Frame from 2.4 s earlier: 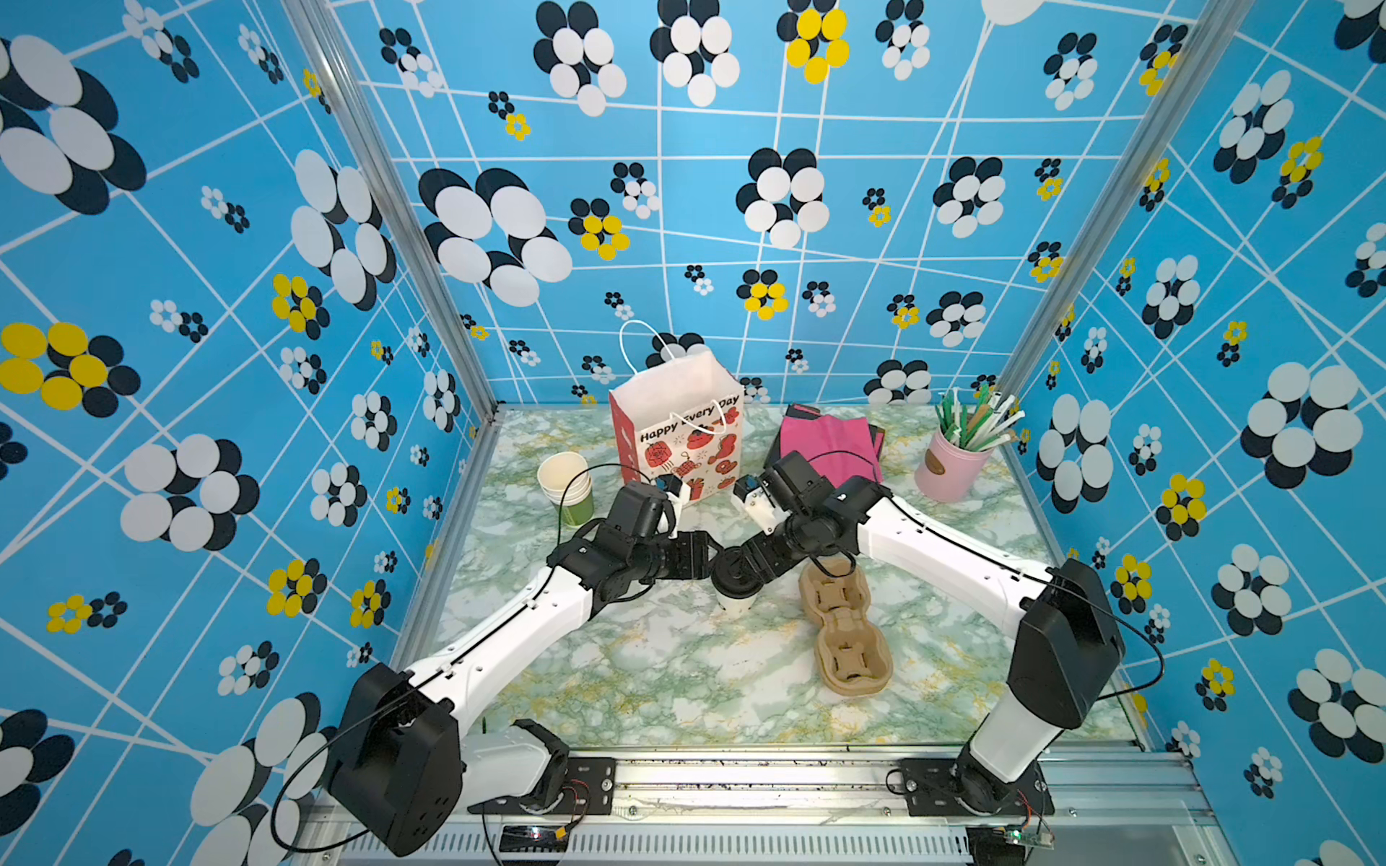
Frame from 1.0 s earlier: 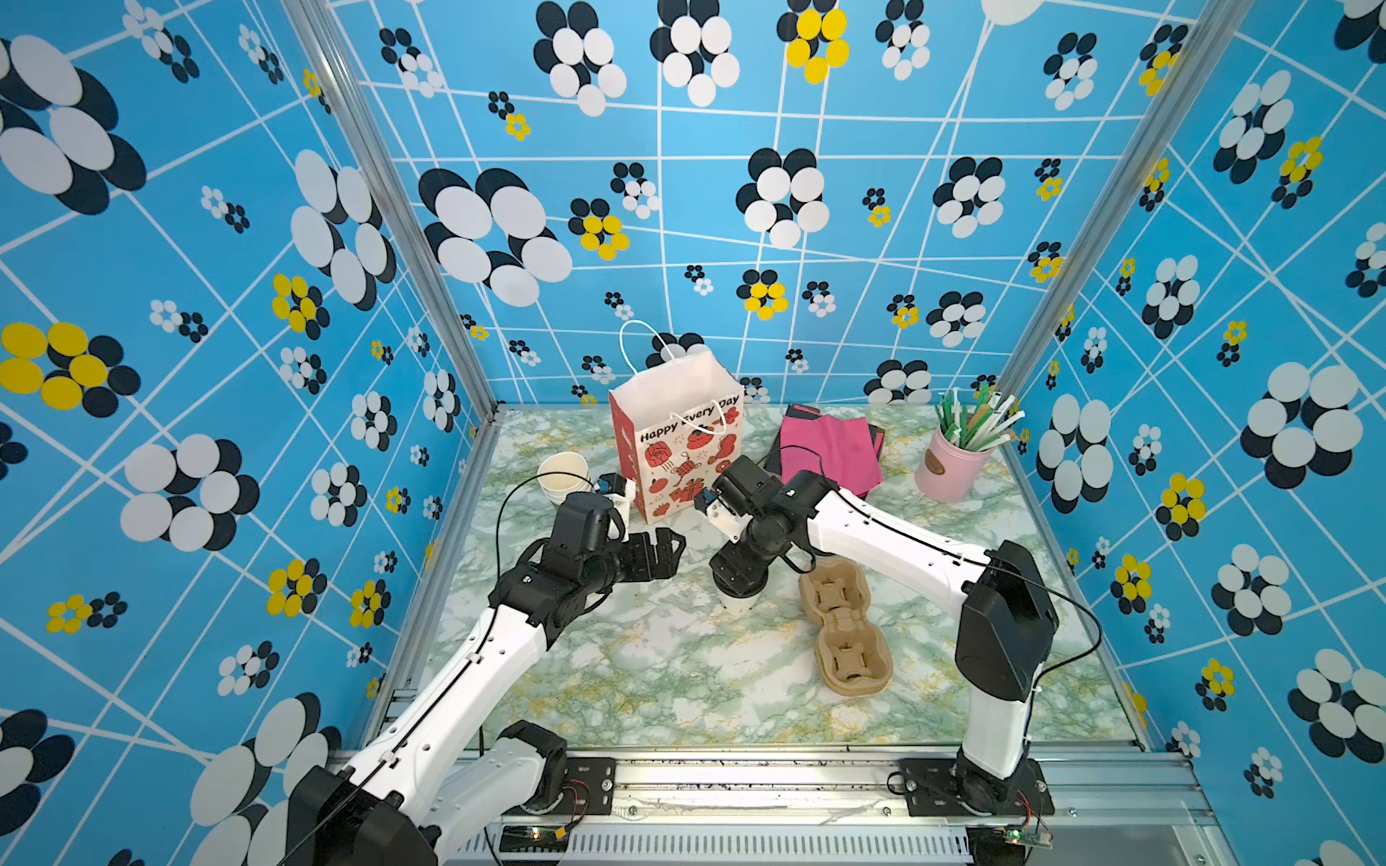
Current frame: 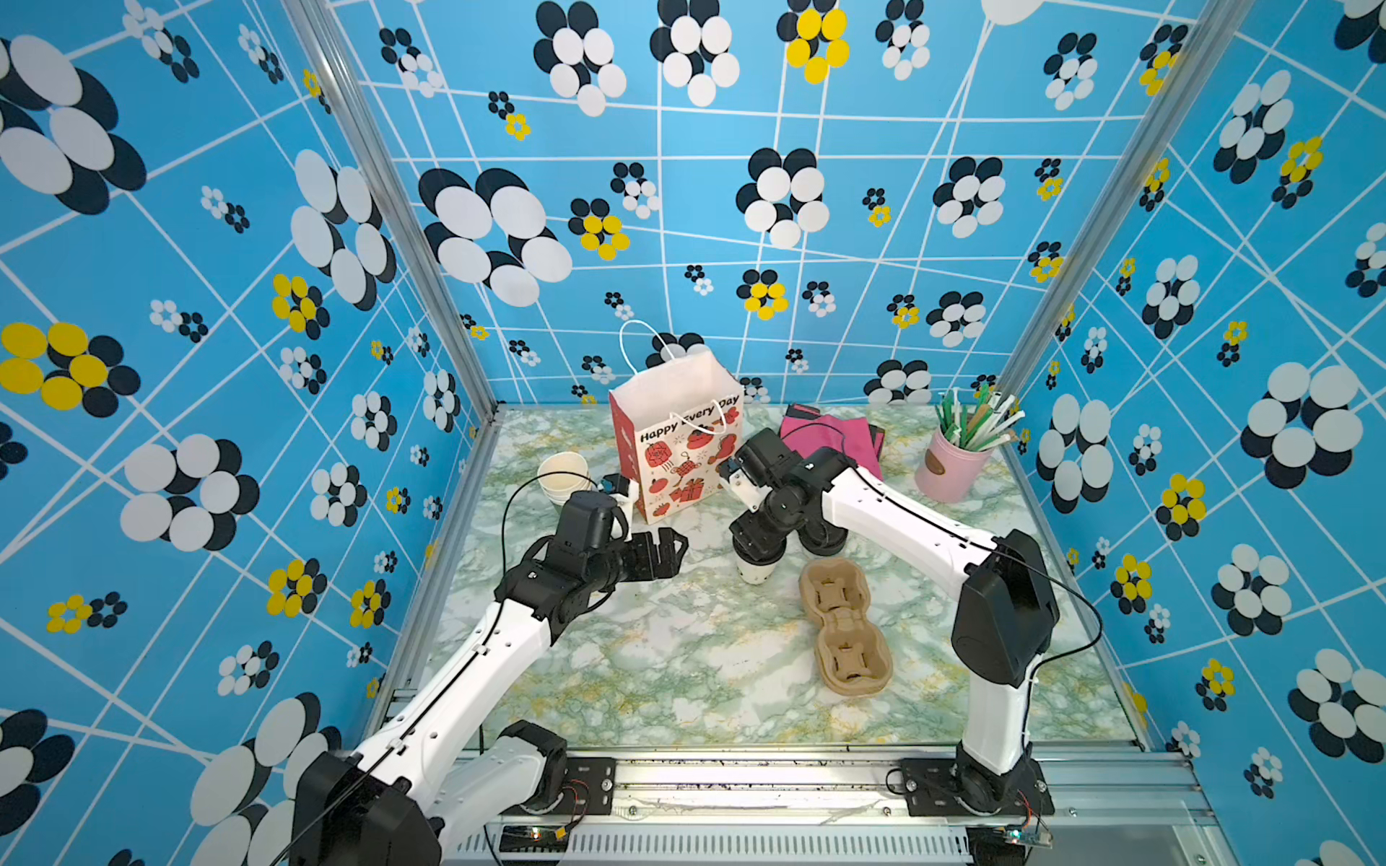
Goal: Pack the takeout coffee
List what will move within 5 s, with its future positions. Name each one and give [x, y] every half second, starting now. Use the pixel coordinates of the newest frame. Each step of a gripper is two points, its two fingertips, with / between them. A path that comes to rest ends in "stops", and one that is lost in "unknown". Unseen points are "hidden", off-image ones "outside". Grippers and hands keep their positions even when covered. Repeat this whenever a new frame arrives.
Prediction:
white coffee cup with black lid: [756, 550] [765, 526] stops
robot's left gripper: [638, 544]/[687, 540] [637, 546]/[686, 542] [636, 546]/[685, 541] [637, 546]/[685, 542] [637, 546]/[685, 541] [637, 546]/[686, 541] [638, 547]/[686, 542] [627, 494]/[681, 496] [594, 350]/[650, 367] [612, 372]/[649, 386] [624, 383]/[634, 386]
robot's right gripper: [741, 546]/[771, 521] [749, 508]/[779, 488] [755, 505]/[783, 486] [755, 507]/[783, 488] [753, 509]/[784, 489] [752, 515]/[788, 494] [747, 512]/[788, 489] [749, 496]/[793, 473] [778, 509]/[825, 486] [795, 528]/[843, 506] [794, 530]/[842, 508]

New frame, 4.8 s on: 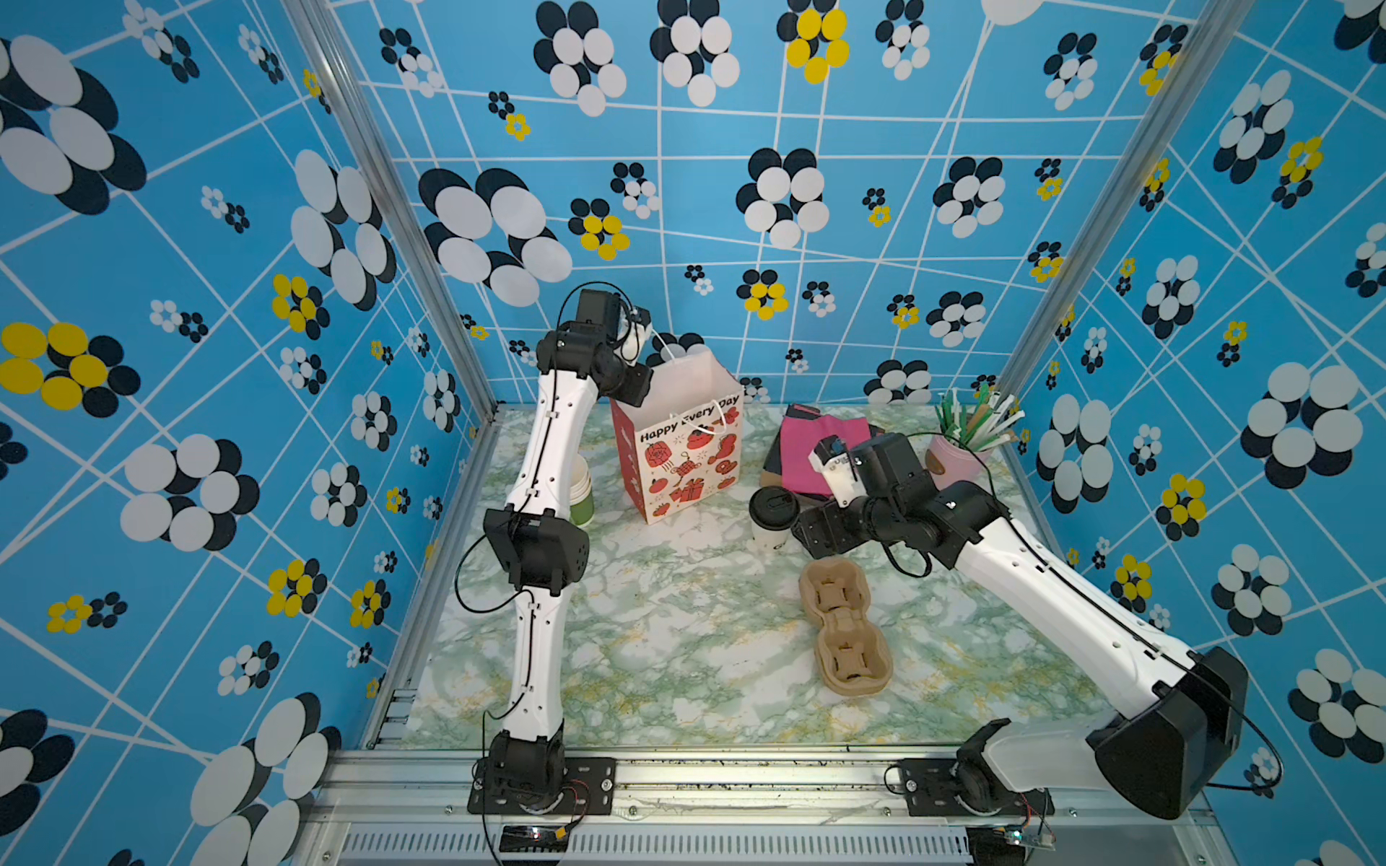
red and white paper bag: [678, 435] [680, 456] [681, 477] [675, 499] [662, 523] [651, 537] [648, 537] [648, 537] [651, 537] [650, 539] [667, 546]
robot's left gripper: [617, 378]/[643, 387] [634, 387]/[634, 387] [641, 409]/[642, 409] [625, 467]/[625, 467] [621, 490]/[621, 490] [584, 469]/[635, 485] [624, 434]/[681, 447] [663, 453]/[704, 447] [682, 459]/[713, 452] [697, 458]/[698, 458] [721, 498]/[722, 499]
robot's right gripper: [794, 530]/[843, 508] [792, 532]/[841, 511] [790, 527]/[838, 506] [791, 522]/[840, 501] [784, 519]/[831, 497] [765, 504]/[809, 483] [772, 499]/[818, 477] [795, 496]/[845, 475] [800, 504]/[851, 483] stops

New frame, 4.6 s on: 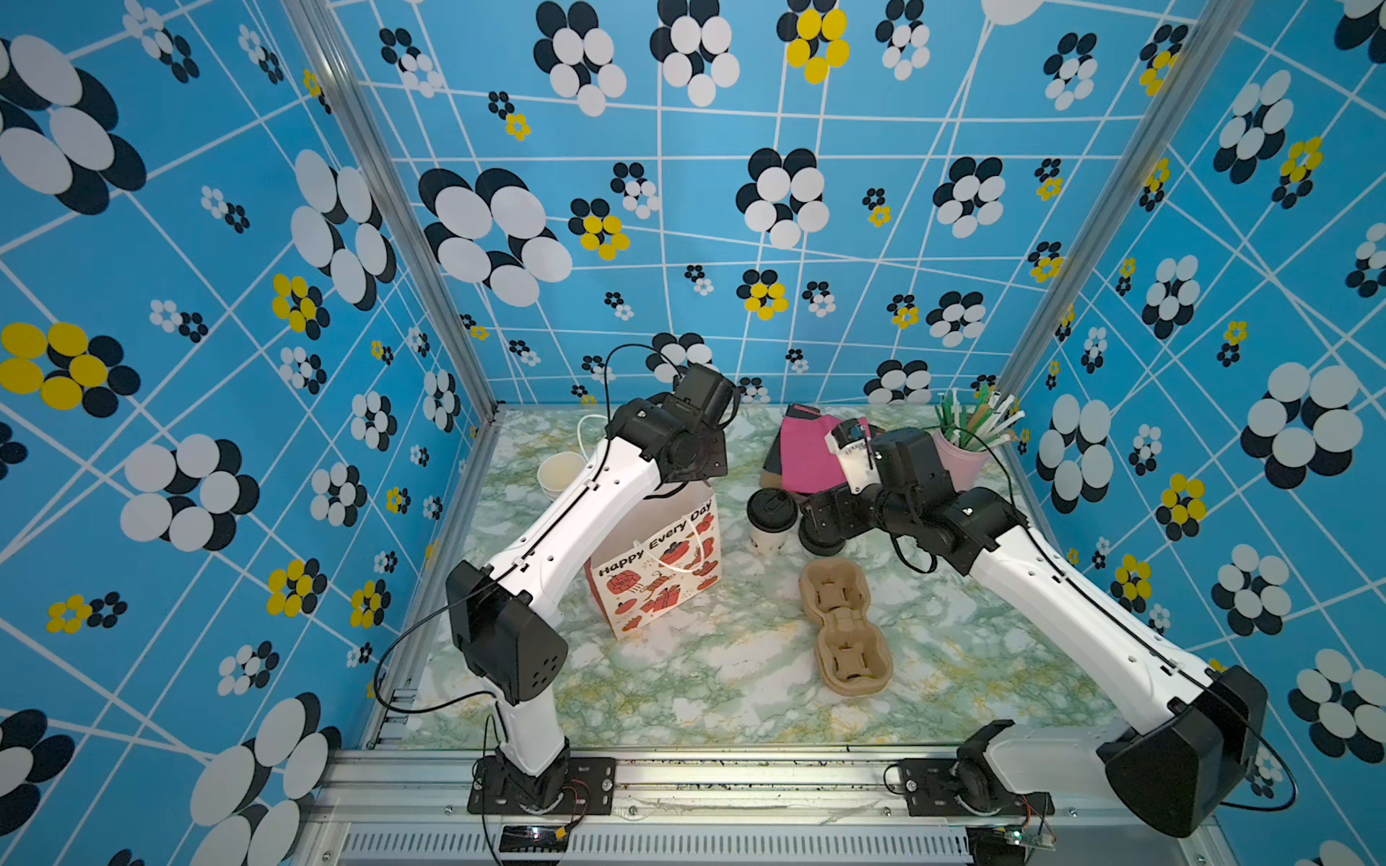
red and white paper bag: [650, 539] [671, 548] [693, 563] [693, 563] [693, 563] [693, 563] [693, 563] [690, 559] stops
robot's left gripper: [699, 460]/[699, 460] [729, 509]/[729, 509] [730, 552]/[737, 560] [707, 501]/[740, 535] [649, 460]/[677, 481] [650, 464]/[670, 479] [642, 450]/[662, 465] [643, 464]/[650, 468] [652, 465]/[652, 465] stops
robot's right gripper: [802, 506]/[853, 486] [802, 506]/[853, 486] [805, 509]/[855, 489] [810, 513]/[861, 493] [819, 535]/[870, 517] [819, 548]/[870, 531] [819, 555]/[869, 540] [828, 573]/[872, 562] [837, 606]/[871, 598] [831, 620]/[858, 611] [832, 624]/[853, 617]

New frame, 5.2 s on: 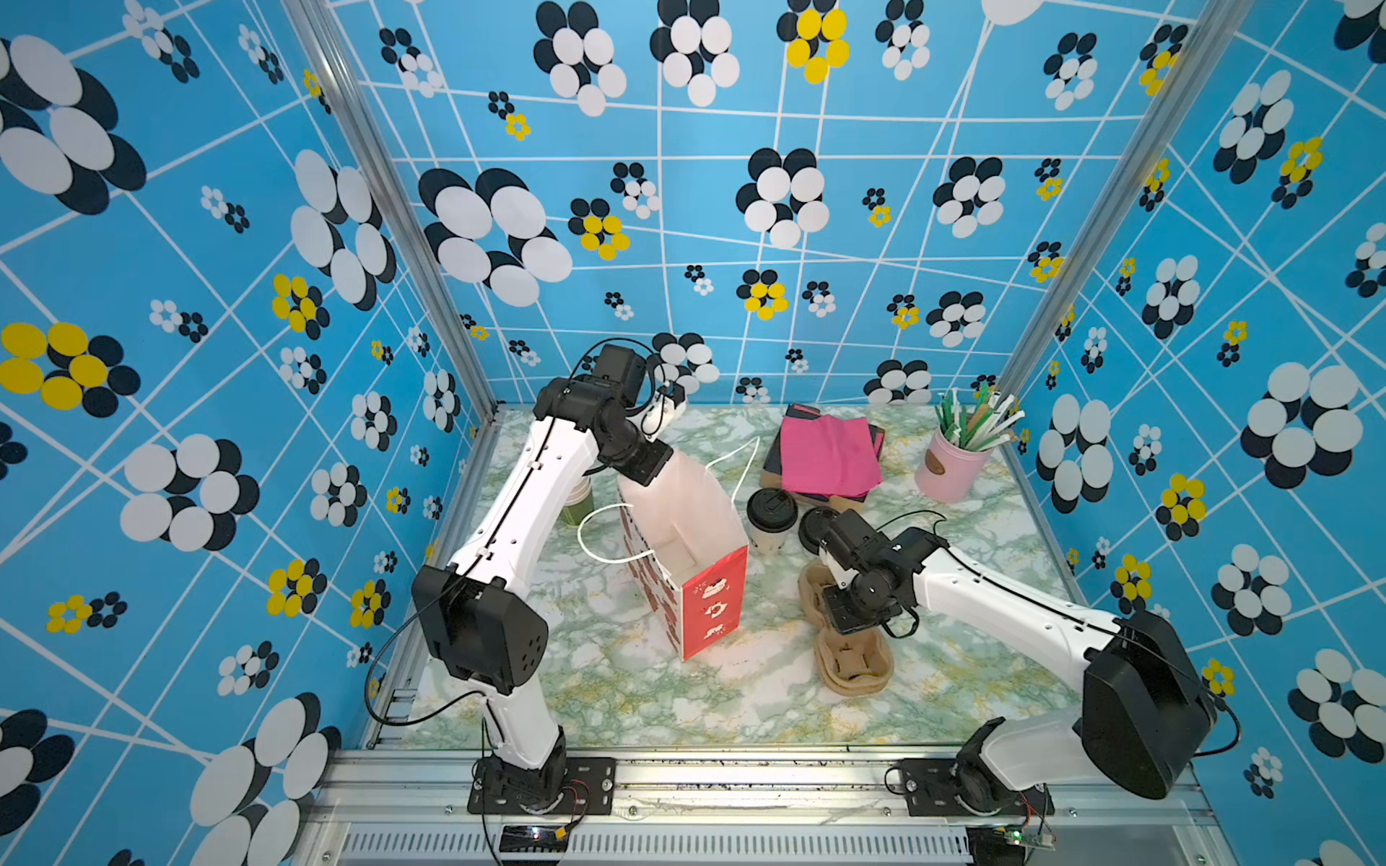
brown pulp cup carrier: [845, 626] [849, 619] [861, 572] [846, 500] [789, 454] [732, 448] [698, 459] [698, 483] [692, 504] [687, 522] [684, 538]
robot's right gripper: [834, 623]/[852, 618] [841, 617]/[853, 614] [850, 577]/[863, 574] [854, 489]/[868, 485] [757, 459]/[768, 454] [709, 439]/[720, 435] [689, 467]/[700, 461] [696, 491]/[705, 482] [695, 519]/[703, 510] [688, 535]/[695, 525] [683, 549]/[691, 539]

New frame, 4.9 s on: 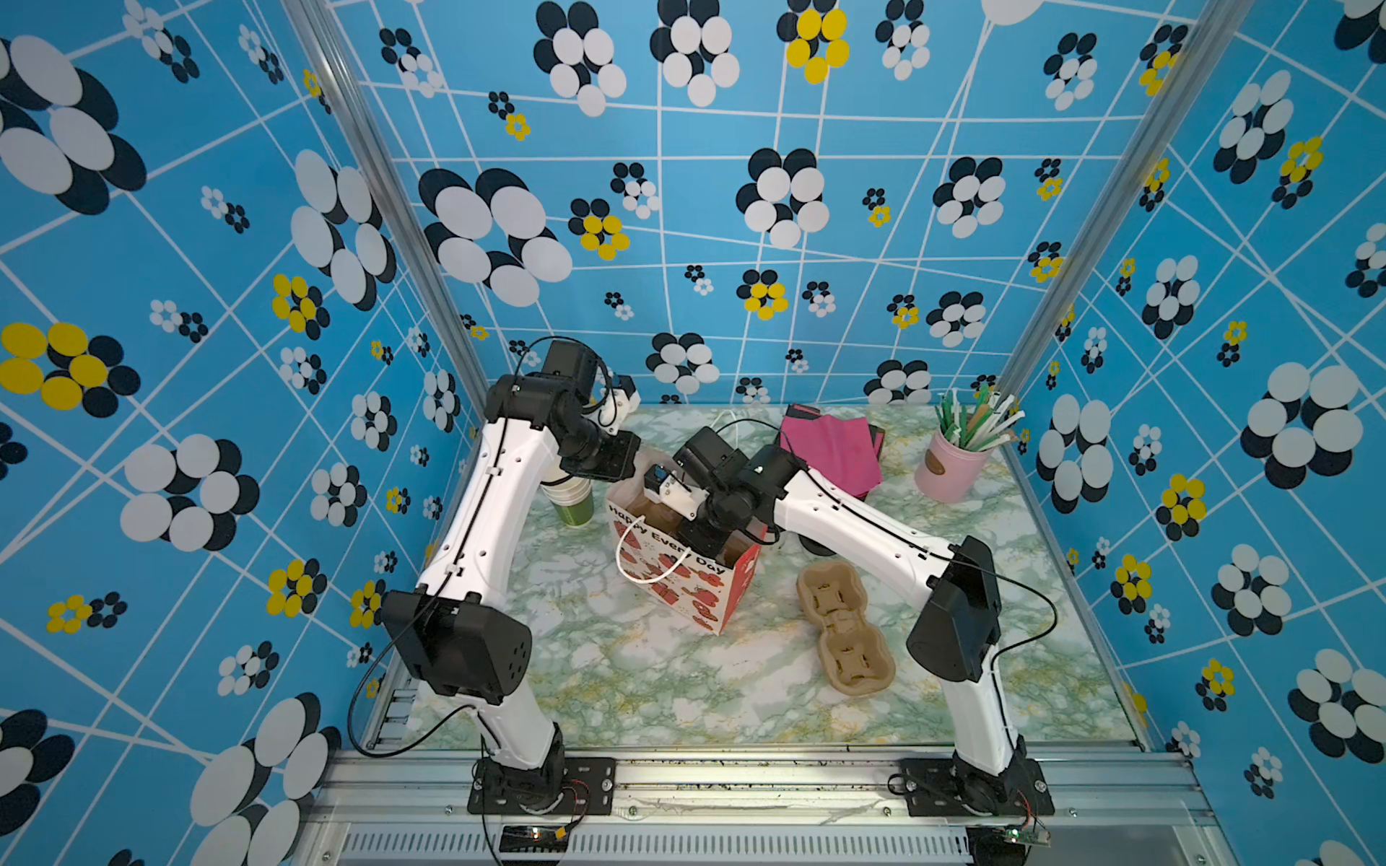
robot's left gripper: [632, 471]/[633, 471] [630, 474]/[630, 474] [629, 477]/[630, 477] [629, 478]/[629, 479] [626, 481]/[626, 481] [620, 483]/[621, 483] [617, 489]/[617, 489] [615, 495]/[615, 495] [611, 497]/[613, 497] [594, 491]/[622, 494] [549, 472]/[610, 476]
robot's right gripper: [683, 547]/[690, 536] [683, 564]/[691, 554] [683, 579]/[691, 568] [684, 588]/[694, 575] [677, 585]/[691, 566] [667, 570]/[687, 542] [661, 554]/[687, 518] [659, 516]/[693, 473] [699, 491]/[743, 439] [781, 469]/[832, 430] [784, 481]/[834, 451]

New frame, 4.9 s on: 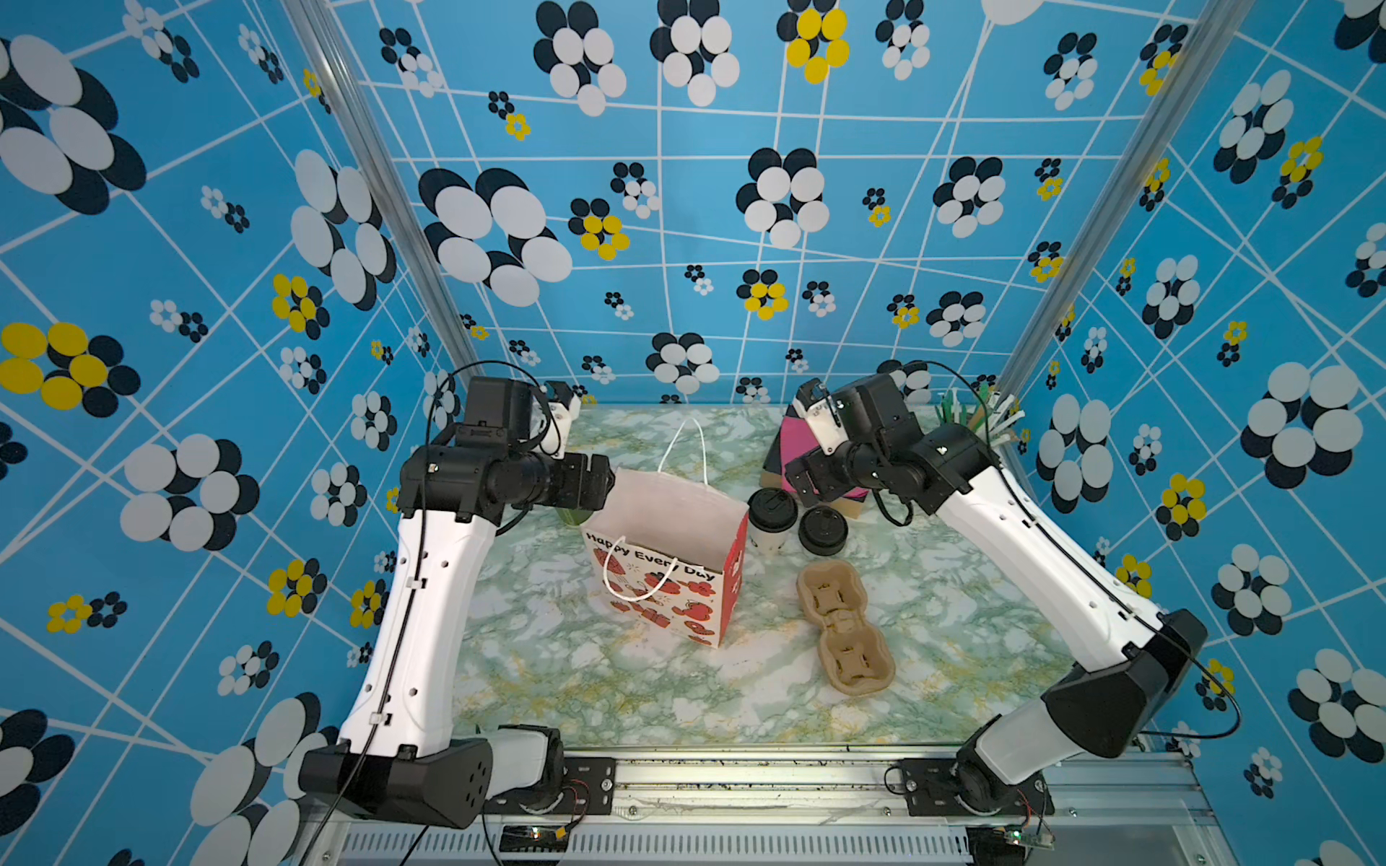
white coffee cup with black lid: [771, 520] [771, 520] [771, 520] [771, 520] [771, 520] [771, 520] [771, 520] [772, 517] [777, 503] [786, 473] [784, 458]
robot's left gripper: [557, 475]/[614, 480] [560, 471]/[619, 478] [568, 471]/[624, 479] [570, 468]/[626, 476] [571, 468]/[627, 476] [571, 470]/[627, 477] [573, 470]/[628, 478] [573, 470]/[629, 477] [578, 471]/[628, 477] [587, 481]/[621, 485] [602, 491]/[614, 493]
robot's right gripper: [789, 476]/[840, 446] [766, 498]/[810, 471] [757, 510]/[797, 483] [756, 516]/[792, 492] [757, 519]/[788, 498] [758, 518]/[788, 497] [758, 519]/[788, 498] [760, 518]/[787, 498] [763, 505]/[791, 485] [775, 477]/[806, 456] [781, 458]/[813, 435]

